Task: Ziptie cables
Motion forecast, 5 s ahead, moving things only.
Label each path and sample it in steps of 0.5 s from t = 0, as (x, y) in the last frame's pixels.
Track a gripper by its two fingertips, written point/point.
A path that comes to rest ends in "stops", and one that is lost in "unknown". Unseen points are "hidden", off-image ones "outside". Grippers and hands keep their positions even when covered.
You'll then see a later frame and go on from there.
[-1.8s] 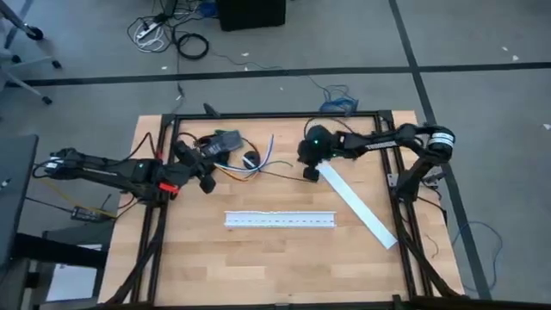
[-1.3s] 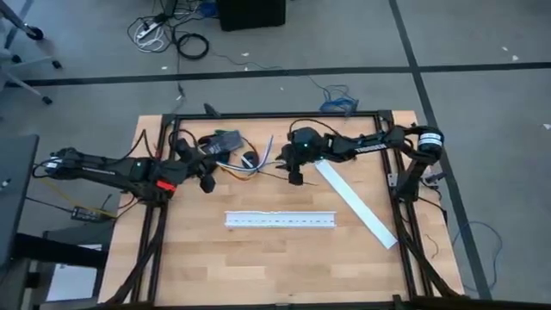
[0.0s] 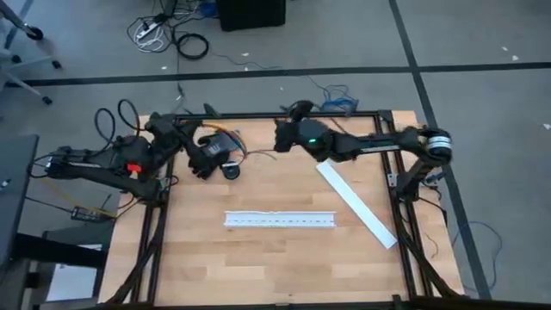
multicolored cable bundle: (230, 135) (228, 121) (237, 113) (258, 124) (258, 126) (261, 126) (265, 130) (267, 150) (270, 171) (274, 191) (267, 192)
left gripper: (201, 121)/(201, 126) (199, 108)/(199, 112) (205, 99)/(207, 104) (232, 109)/(234, 114) (231, 119)/(232, 123) (223, 130)/(225, 134) (218, 142)/(220, 147) (221, 157)/(222, 161) (226, 173)/(227, 176) (232, 188)/(233, 191) (237, 187)/(238, 191)
right gripper: (275, 127)/(275, 146) (271, 152)/(271, 169) (258, 171)/(258, 187) (254, 150)/(245, 161) (273, 134)/(258, 136) (282, 125)/(269, 129) (287, 119)/(278, 127) (288, 128)/(283, 133) (287, 146)/(283, 150) (285, 163)/(283, 167) (278, 153)/(275, 158)

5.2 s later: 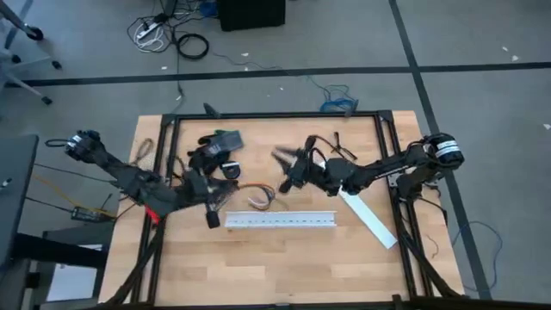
multicolored cable bundle: (260, 189) (229, 148) (243, 145) (247, 139) (252, 142) (257, 145) (260, 146) (262, 150) (269, 172) (271, 204) (272, 207)
left gripper: (237, 183)/(238, 187) (210, 133)/(211, 138) (217, 125)/(218, 129) (221, 120)/(222, 125) (227, 120)/(228, 125) (232, 121)/(233, 126) (236, 122)/(237, 126) (237, 132)/(238, 136) (235, 173)/(235, 177) (234, 204)/(233, 207) (235, 206)/(234, 209)
right gripper: (275, 147)/(271, 153) (287, 168)/(286, 173) (270, 156)/(266, 171) (262, 153)/(257, 176) (260, 153)/(253, 178) (258, 150)/(249, 175) (257, 152)/(249, 171) (260, 162)/(258, 167) (281, 177)/(281, 180) (281, 203)/(281, 207) (282, 206)/(282, 211)

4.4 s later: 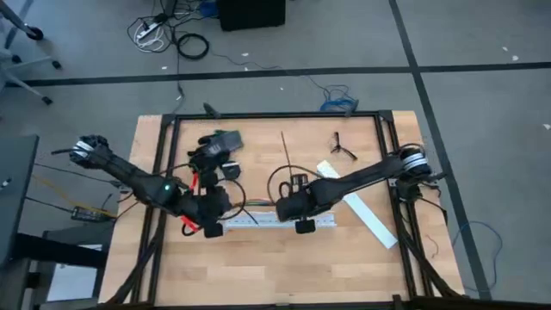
multicolored cable bundle: (271, 203) (272, 206) (273, 209) (276, 212) (282, 214) (281, 213) (277, 205) (279, 209) (285, 214) (290, 220) (293, 223)
white slotted cable duct: (280, 220) (281, 220) (282, 220) (287, 222) (298, 228) (300, 229) (299, 229) (299, 232) (305, 234) (311, 236) (314, 237)
left gripper: (233, 203)/(233, 207) (235, 205)/(234, 209) (236, 207)/(235, 211) (240, 209)/(239, 214) (246, 211)/(245, 215) (244, 208)/(242, 214) (230, 195)/(229, 207) (221, 198)/(226, 208) (233, 204)/(236, 214) (245, 210)/(247, 220) (256, 216)/(255, 226)
right gripper: (281, 202)/(281, 207) (282, 206)/(282, 210) (283, 209)/(283, 213) (286, 212)/(286, 216) (291, 214)/(291, 218) (289, 212)/(289, 216) (287, 207)/(287, 212) (289, 210)/(289, 215) (293, 215)/(294, 219) (297, 220)/(298, 224) (299, 223)/(300, 227)

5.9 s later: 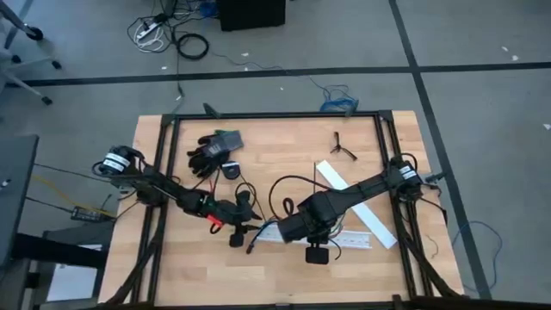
multicolored cable bundle: (293, 223) (293, 222) (293, 222) (293, 223) (291, 223) (288, 218) (284, 214) (281, 211) stops
white slotted cable duct: (313, 236) (311, 231) (308, 225) (305, 221) (300, 219) (295, 216) (291, 213) (287, 210) (283, 207) stops
left gripper: (262, 219)/(261, 228) (259, 216)/(258, 223) (256, 213)/(255, 218) (251, 213)/(251, 215) (245, 217)/(245, 220) (242, 218)/(242, 221) (240, 219)/(240, 224) (237, 221)/(237, 227) (234, 223)/(234, 231) stops
right gripper: (299, 223)/(300, 227) (299, 223)/(300, 227) (299, 223)/(300, 227) (300, 224)/(301, 228) (300, 222)/(301, 226) (296, 214)/(297, 219) (293, 209)/(294, 214) (291, 204)/(291, 210) (288, 199)/(288, 207) (289, 183)/(289, 192) (290, 167)/(290, 178)

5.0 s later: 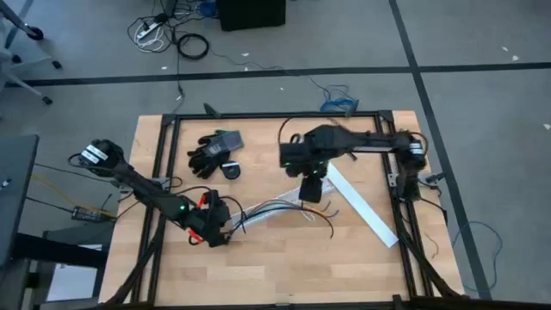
right gripper: (290, 167)/(290, 178) (299, 205)/(303, 216) (295, 223)/(303, 231) (294, 217)/(301, 224) (294, 209)/(300, 215) (292, 204)/(297, 210) stops

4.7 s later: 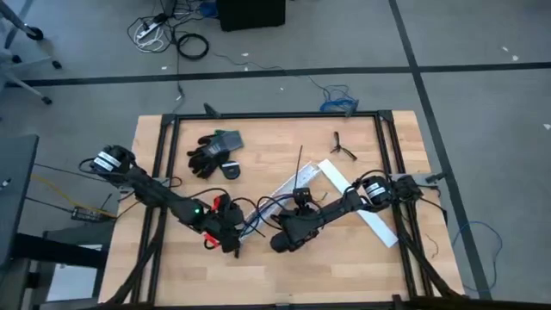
white slotted cable duct: (276, 202) (277, 203) (278, 208) (277, 210) (274, 209) (272, 206) (270, 206) (269, 206) stops
left gripper: (245, 226)/(244, 231) (242, 222)/(241, 228) (241, 219)/(240, 224) (240, 215)/(239, 220) (239, 214)/(238, 219) (237, 214)/(236, 219) (235, 215)/(234, 220) stops
right gripper: (290, 203)/(295, 209) (290, 206)/(295, 212) (290, 215)/(295, 220) (288, 218)/(291, 222) (287, 216)/(290, 221) (290, 209)/(294, 214) (291, 202)/(294, 208) (290, 200)/(292, 206) (290, 200)/(292, 206) (289, 199)/(291, 205) (286, 196)/(288, 202)

